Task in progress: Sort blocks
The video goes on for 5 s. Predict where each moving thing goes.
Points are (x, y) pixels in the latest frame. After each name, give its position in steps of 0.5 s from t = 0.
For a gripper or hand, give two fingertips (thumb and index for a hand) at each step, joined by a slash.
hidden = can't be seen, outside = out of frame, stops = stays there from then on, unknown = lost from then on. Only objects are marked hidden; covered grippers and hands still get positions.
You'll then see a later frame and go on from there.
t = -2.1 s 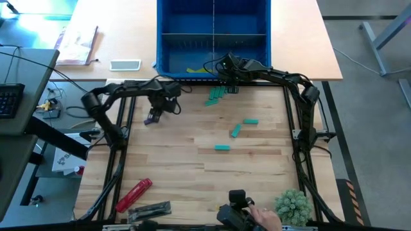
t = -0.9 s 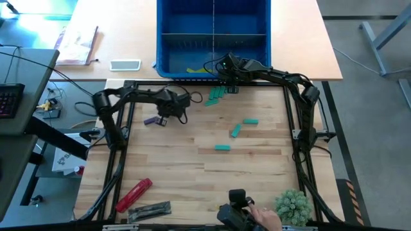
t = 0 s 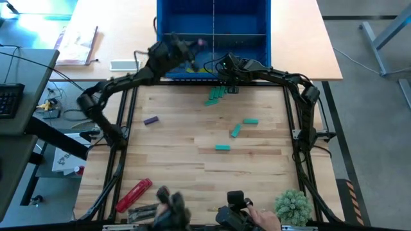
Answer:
purple block: (200, 44) (217, 22) (219, 21) hidden hidden hidden hidden hidden hidden hidden hidden
hand on the left: (177, 209)/(163, 200) (200, 180)/(191, 164) (209, 169)/(197, 155) (200, 184)/(189, 167) (191, 198)/(181, 179) outside outside outside outside outside outside
robot's left gripper: (201, 41)/(203, 44) (218, 19)/(220, 21) (220, 18)/(221, 20) (217, 21)/(221, 26) (214, 19)/(216, 27) (187, 92)/(183, 98) (168, 123)/(167, 129) (151, 116)/(153, 122) (150, 113)/(153, 118) (153, 116)/(155, 121) (155, 120)/(155, 122)

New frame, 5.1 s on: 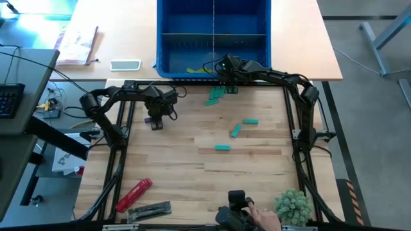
purple block: (152, 119) (183, 98) (193, 69) (197, 58) (198, 59) (198, 60) (198, 60) (199, 61) (200, 61) stops
hand on the left: outside outside (173, 221)/(161, 210) (178, 219)/(165, 207) (180, 216)/(168, 203) stops
hand on the right: (242, 210)/(250, 203) (242, 210)/(250, 203) (242, 210)/(249, 201) (240, 211)/(248, 202) (239, 215)/(248, 205) (240, 219)/(248, 209) (235, 223)/(244, 213) (220, 219)/(228, 209) (212, 210)/(222, 201) stops
robot's left gripper: (156, 119)/(156, 121) (187, 100)/(187, 102) (199, 64)/(200, 67) (197, 53)/(198, 55) (199, 57)/(201, 59) (198, 56)/(199, 58) (198, 57)/(200, 59) (198, 57)/(200, 59) (199, 58)/(201, 60) stops
robot's right gripper: (228, 79)/(228, 77) (228, 79)/(228, 77) (227, 81)/(227, 77) (226, 83)/(227, 76) (227, 85)/(227, 77) (230, 86)/(229, 78) (219, 80)/(220, 71) (199, 66)/(203, 58) (197, 60)/(202, 54) (198, 61)/(203, 55) (201, 63)/(202, 62)

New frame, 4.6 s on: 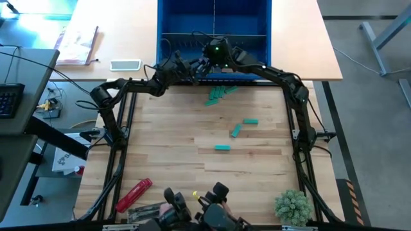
purple block: (201, 64) (202, 64) (202, 64) (210, 52) (231, 26) (245, 18) hidden hidden hidden hidden hidden
hand on the right: (213, 208)/(223, 200) (213, 209)/(222, 201) (214, 211)/(224, 202) (224, 211)/(236, 203) (248, 196)/(263, 187) (256, 184)/(270, 167) (259, 191)/(272, 173) outside outside outside outside
robot's right gripper: (199, 62)/(203, 56) (201, 63)/(201, 62) (201, 65)/(202, 64) (205, 55)/(206, 54) (230, 24)/(232, 23) (242, 23)/(247, 21) (234, 48)/(237, 41) (231, 105)/(232, 99) (242, 134)/(240, 128) (240, 134)/(236, 129) (236, 133)/(233, 128)

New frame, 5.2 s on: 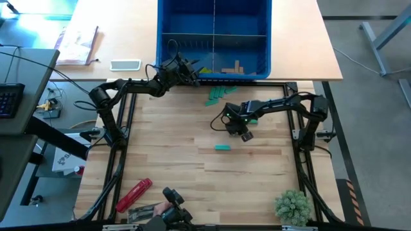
teal block: hidden hidden (206, 35) (206, 24) (207, 20) (209, 20) hidden hidden hidden hidden hidden
hand on the right: outside outside (224, 200)/(234, 187) (219, 182)/(230, 168) (214, 171)/(226, 157) (212, 168)/(226, 155) (212, 172)/(227, 156) (240, 205)/(251, 190) outside outside (274, 222)/(283, 214)
robot's right gripper: (235, 133)/(233, 129) (218, 107)/(218, 106) (205, 45)/(206, 44) (200, 20)/(201, 18) (207, 20)/(208, 19) (206, 22)/(208, 21) (205, 26)/(208, 23) (209, 23)/(212, 16) (239, 75)/(239, 68) (244, 76)/(246, 70) (247, 79)/(249, 73)

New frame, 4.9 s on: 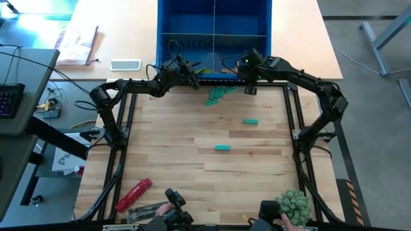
teal block: (222, 92) (222, 92) (222, 92) hidden hidden hidden (221, 106) stops
hand on the right: (274, 222)/(283, 214) outside outside outside outside outside (245, 228)/(254, 222) (244, 224)/(252, 216) (243, 226)/(252, 220) (242, 226)/(250, 219) outside
robot's right gripper: (246, 79)/(247, 74) (234, 98)/(235, 93) (228, 99)/(230, 98) (220, 94)/(220, 94) (222, 92)/(222, 92) (220, 106)/(220, 106) (232, 92)/(232, 92) (229, 89)/(229, 89) (230, 92)/(230, 92) (228, 88)/(228, 88) (224, 95)/(224, 95)

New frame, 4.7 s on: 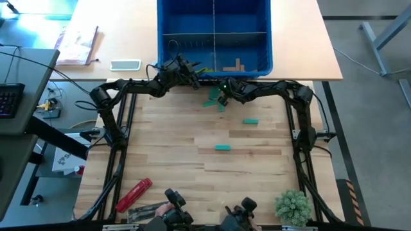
teal block: (209, 103) (209, 103) (209, 103) (209, 103) (209, 104) (208, 114) stops
teal block: (211, 94) (211, 94) (211, 94) (211, 94) (211, 95) hidden hidden hidden (213, 105) (215, 116) (215, 116)
teal block: (216, 93) (216, 93) (216, 93) hidden hidden hidden hidden (219, 102) (220, 102) hidden hidden
robot's right gripper: (228, 88)/(228, 88) (219, 92)/(219, 92) (214, 97)/(214, 97) (211, 94)/(211, 94) (212, 98)/(212, 98) (209, 98)/(209, 98) (212, 102)/(212, 102) (210, 96)/(210, 96) (214, 103)/(214, 103) (226, 100)/(226, 100) (232, 106)/(232, 106)

